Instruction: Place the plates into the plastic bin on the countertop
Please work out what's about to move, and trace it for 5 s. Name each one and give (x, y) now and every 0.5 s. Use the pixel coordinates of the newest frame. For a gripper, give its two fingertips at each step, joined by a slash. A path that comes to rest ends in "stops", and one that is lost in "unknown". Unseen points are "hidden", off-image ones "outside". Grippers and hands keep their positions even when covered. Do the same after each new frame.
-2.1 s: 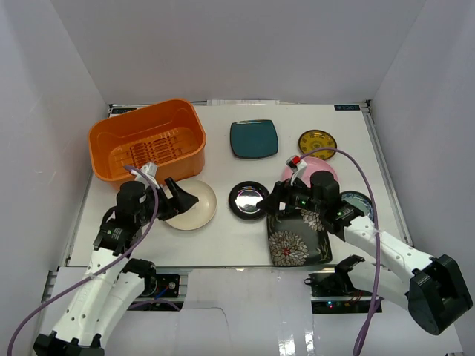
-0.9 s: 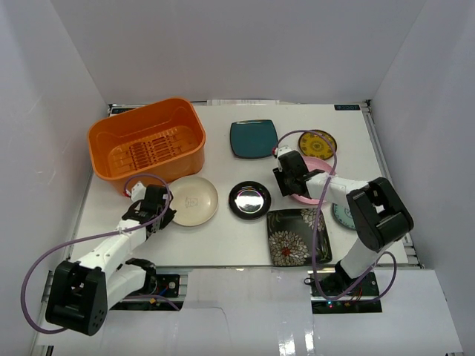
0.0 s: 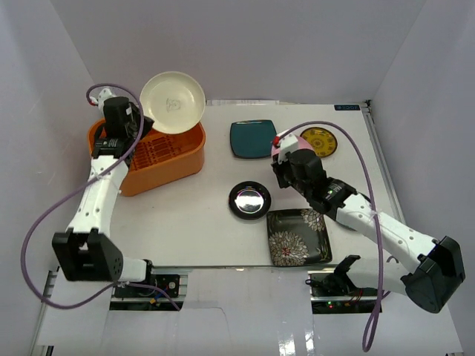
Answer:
orange plastic bin: (146, 145) (146, 145) (146, 145) (146, 145) (146, 145) (144, 144) (138, 144) (136, 146) stops
cream round plate: (172, 102) (158, 136) (157, 148) hidden hidden hidden hidden hidden hidden hidden hidden
pink round plate: (294, 154) (239, 134) (180, 120) (154, 146) (159, 147) (158, 147) (154, 146) stops
teal square plate: (254, 139) (254, 139) (254, 139) (254, 139) (254, 139) (254, 139) (255, 139) (262, 137) (222, 128) (161, 119) (147, 144)
robot's left gripper: (150, 120)/(150, 120) (128, 150)/(142, 136) (107, 133)/(124, 117) (125, 134)/(143, 124) (233, 163)/(244, 159) (235, 163)/(246, 158) (238, 149)/(239, 147) (243, 143)/(243, 143) (243, 105)/(243, 105) (131, 122)/(131, 121) (123, 154)/(124, 153)
robot's right gripper: (274, 168)/(274, 168) (217, 148)/(217, 148) (163, 140)/(163, 140) (156, 157)/(166, 140) (288, 163)/(288, 163) (294, 195)/(295, 195) (289, 202)/(292, 202) (284, 207)/(299, 205) (300, 207)/(319, 211) (301, 208)/(321, 213) (295, 210)/(313, 213)

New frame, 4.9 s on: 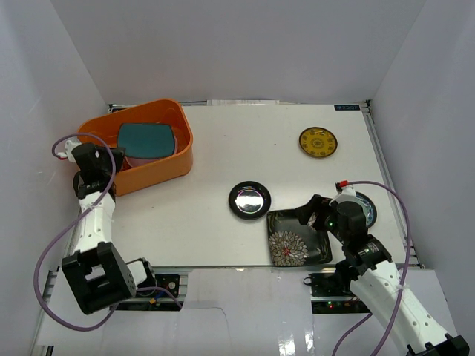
teal square plate: (146, 140) (148, 151) (151, 151) (151, 151) (151, 151) (151, 151) (151, 151) (151, 151) (151, 151) (151, 151) hidden
dark floral square plate: (299, 237) (299, 237) (299, 237) (299, 237) (299, 237) (286, 227) (215, 134) (171, 131) (152, 136) (154, 145) (153, 147)
robot's left gripper: (123, 149)/(123, 148) (123, 158)/(129, 138) (117, 145)/(128, 127) (225, 216)/(239, 215) (264, 237)/(279, 235) (268, 235)/(268, 235) (195, 145)/(195, 145) (129, 132)/(129, 132) (130, 145)/(130, 145) (125, 155)/(136, 139) (113, 144)/(129, 126)
robot's right gripper: (296, 209)/(314, 212) (294, 212)/(313, 214) (293, 204)/(314, 205) (305, 187)/(311, 187) (305, 184)/(314, 183) (304, 187)/(314, 186) (310, 176)/(327, 174) (301, 187)/(318, 184) (295, 196)/(311, 194) (292, 198)/(311, 196) (295, 194)/(317, 195)

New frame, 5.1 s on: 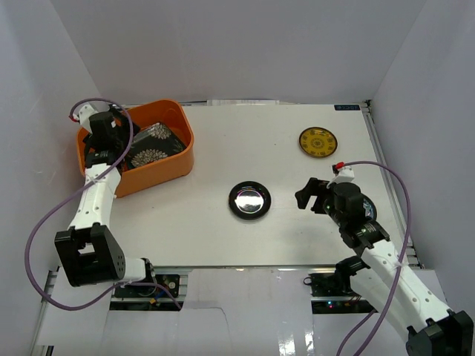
glossy black round plate: (249, 200) (249, 200) (249, 200) (250, 200) (252, 200) (184, 125) (145, 142) (154, 149) stops
blue patterned round plate: (354, 211) (354, 211) (353, 210) (348, 204) (333, 180) (297, 169) (251, 177) (237, 184) (233, 183) (223, 171) (156, 126)
robot's left gripper: (114, 143)/(130, 125) (135, 143)/(154, 131) (212, 207)/(232, 205) (225, 202)/(242, 196) (237, 196)/(237, 196) (188, 120)/(188, 120) (125, 147)/(125, 147) (131, 143)/(143, 128) (207, 191)/(218, 187) (214, 173)/(214, 173) (146, 142)/(146, 142)
robot's right gripper: (296, 193)/(318, 195) (311, 180)/(334, 186) (373, 200)/(387, 220) (358, 211)/(358, 213) (348, 195)/(348, 195) (320, 173)/(320, 173) (272, 173)/(272, 173) (258, 177)/(258, 177) (253, 177)/(253, 177) (266, 161)/(278, 163) (327, 156)/(337, 167)

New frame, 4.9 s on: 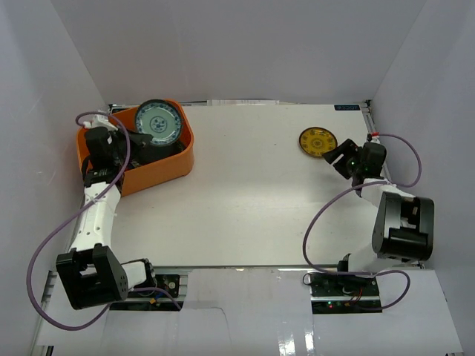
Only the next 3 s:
blue patterned round plate: (159, 123) (144, 142) (153, 147) (154, 147) stops
yellow patterned round plate: (318, 142) (317, 141) (317, 129) (260, 149) (231, 169) (192, 135) (150, 148)
robot's left gripper: (152, 136)/(152, 136) (137, 151)/(137, 151) (130, 161)/(141, 143) (159, 141)/(175, 130) (216, 171)/(224, 170) (183, 139)/(183, 139) (133, 160)/(139, 148)
robot's right gripper: (323, 154)/(333, 163) (328, 151)/(330, 154) (332, 144)/(332, 144) (282, 150)/(282, 150) (253, 169)/(253, 169) (254, 175)/(266, 173) (263, 195)/(278, 191)

